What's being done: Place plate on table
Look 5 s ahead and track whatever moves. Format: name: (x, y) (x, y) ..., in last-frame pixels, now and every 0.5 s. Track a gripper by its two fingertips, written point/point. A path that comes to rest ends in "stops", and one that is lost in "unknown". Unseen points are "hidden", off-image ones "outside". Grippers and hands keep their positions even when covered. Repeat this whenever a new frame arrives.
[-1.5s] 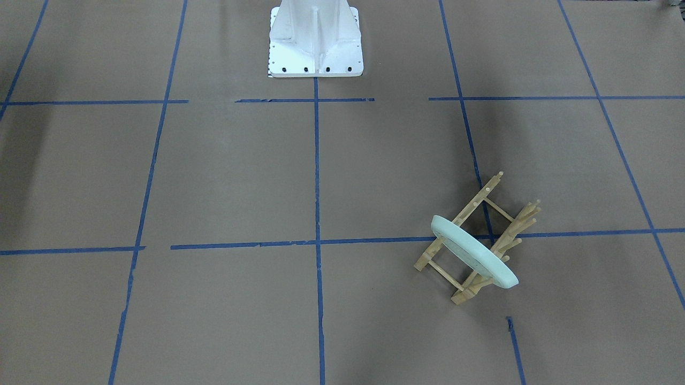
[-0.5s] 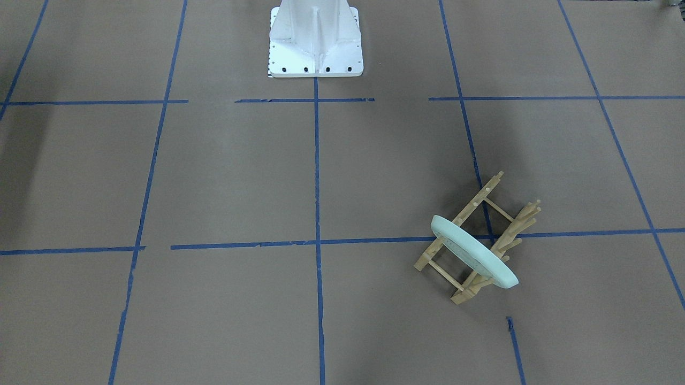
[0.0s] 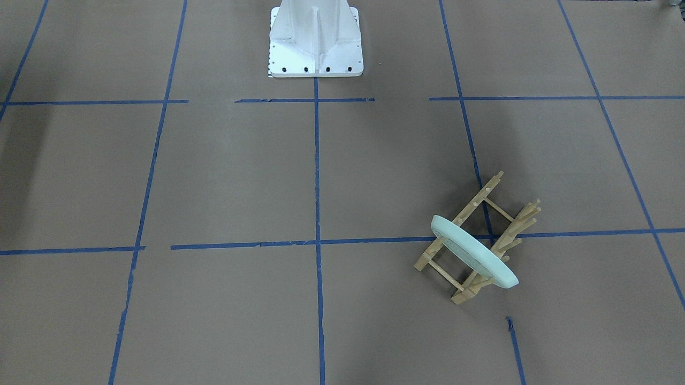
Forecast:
pale mint-green plate: (474, 251) (474, 251) (474, 251) (474, 251) (474, 251) (474, 251) (475, 247) (476, 241) (480, 235) (496, 206) (510, 166)
robot's left gripper: outside (624, 209)/(600, 200) (553, 223)/(543, 219) (501, 233)/(489, 229) (485, 242)/(472, 241) (474, 245)/(465, 244) (470, 245)/(465, 245) (468, 235)/(468, 235) (481, 217)/(481, 216) (523, 195)/(523, 195) (527, 143)/(527, 142)

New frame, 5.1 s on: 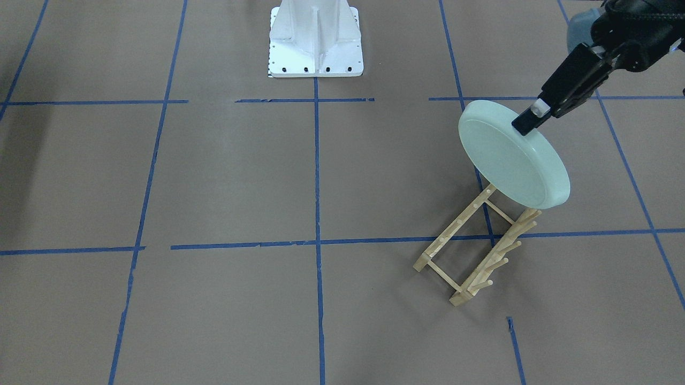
pale mint-green plate: (514, 154) (469, 147) (424, 139) (392, 138) (392, 154) (389, 161) (384, 164) stops
robot's left gripper: (517, 131)/(517, 130) (443, 105)/(442, 105) (384, 108)/(383, 108) (355, 121)/(353, 121) (356, 144)/(355, 144) (357, 148)/(356, 148) (364, 141)/(334, 135) (385, 143)/(345, 135) (501, 172)/(451, 164) (668, 174)/(614, 165) outside

